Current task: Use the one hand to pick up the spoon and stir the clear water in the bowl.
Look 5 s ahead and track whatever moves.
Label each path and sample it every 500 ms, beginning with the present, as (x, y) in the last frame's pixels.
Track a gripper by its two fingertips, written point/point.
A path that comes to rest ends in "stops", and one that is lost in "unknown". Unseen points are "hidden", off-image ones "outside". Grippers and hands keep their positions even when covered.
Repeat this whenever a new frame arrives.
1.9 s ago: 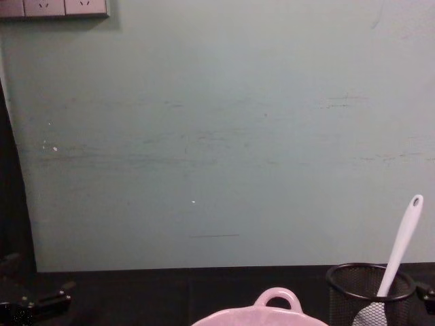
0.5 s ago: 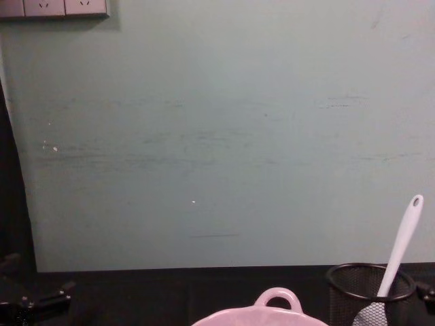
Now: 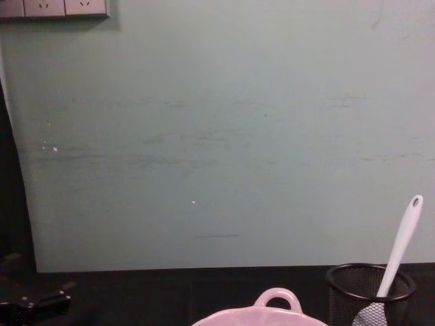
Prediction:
white silicone spatula: (389, 277) (389, 277) (389, 277) (389, 277) (388, 277) (385, 262) (376, 215) (368, 170) (359, 171) (313, 189) (264, 234)
robot's right gripper: outside (423, 245)/outside (393, 220)/(434, 236) (386, 206)/(420, 233) (386, 209)/(406, 225) (398, 206)/(404, 209) (385, 134)/(391, 135) (365, 95)/(371, 94) (366, 96)/(372, 96) (340, 92)/(346, 91) (248, 166)/(254, 163)

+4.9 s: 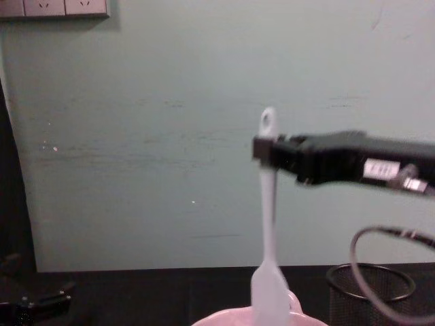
white silicone spatula: (269, 228) (246, 260) (237, 281) (276, 268) (259, 283) (235, 282) (276, 268) (285, 280) (289, 276) (292, 272) (298, 269)
robot's right gripper: (257, 150)/(264, 148) (222, 207)/(230, 204) (228, 208)/(235, 206) (279, 197)/(286, 195) (251, 210)/(258, 206) (219, 213)/(226, 210) (269, 201)/(276, 199) (275, 209)/(282, 205) (218, 224)/(226, 220) (243, 214)/(251, 211) (293, 199)/(301, 197)

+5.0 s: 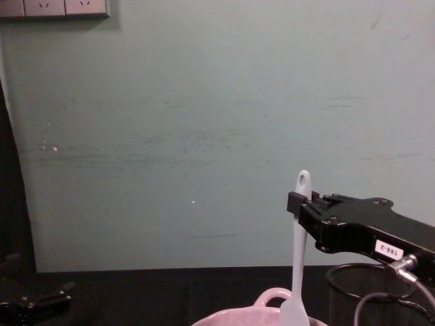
white silicone spatula: (298, 269) (251, 280) (223, 285) (271, 268) (298, 273) (248, 288) (239, 285) (275, 272) (280, 271) (257, 277) (234, 283)
robot's right gripper: (293, 199)/(301, 197) (250, 217)/(258, 213) (204, 216)/(212, 213) (266, 200)/(274, 198) (291, 203)/(299, 200) (238, 220)/(246, 217) (217, 214)/(225, 211) (282, 198)/(289, 197) (280, 213)/(287, 210) (231, 226)/(239, 223) (211, 217)/(219, 215)

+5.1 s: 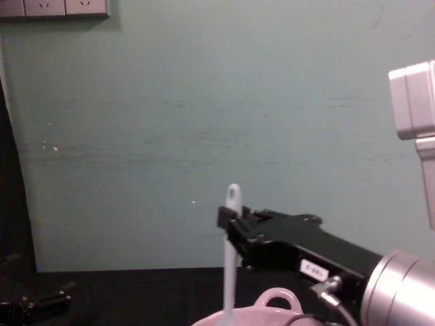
white silicone spatula: (230, 284) (271, 278) (275, 281) (251, 289) (268, 281) (277, 274) (256, 274) (235, 274) (245, 263) (302, 237) (359, 211)
robot's right gripper: (223, 214)/(231, 212) (283, 200)/(290, 198) (273, 213)/(281, 210) (217, 217)/(225, 213) (230, 211)/(238, 209) (284, 202)/(292, 200) (263, 219)/(271, 216) (214, 221)/(223, 218) (238, 166)/(247, 164) (339, 114)/(346, 114) (391, 117)/(398, 118)

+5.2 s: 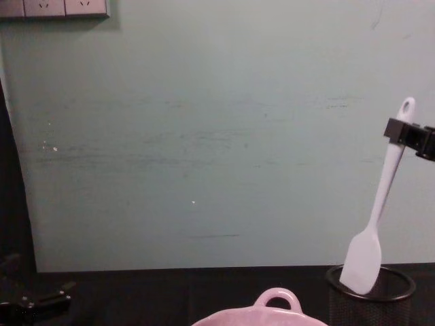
white silicone spatula: (381, 200) (377, 243) (379, 270) (387, 276) (395, 280) stops
robot's right gripper: (392, 127)/(399, 128) (386, 173)/(392, 174) (389, 203)/(395, 205) (385, 208)/(404, 215) (387, 222)/(426, 235) (415, 245)/outside outside outside stops

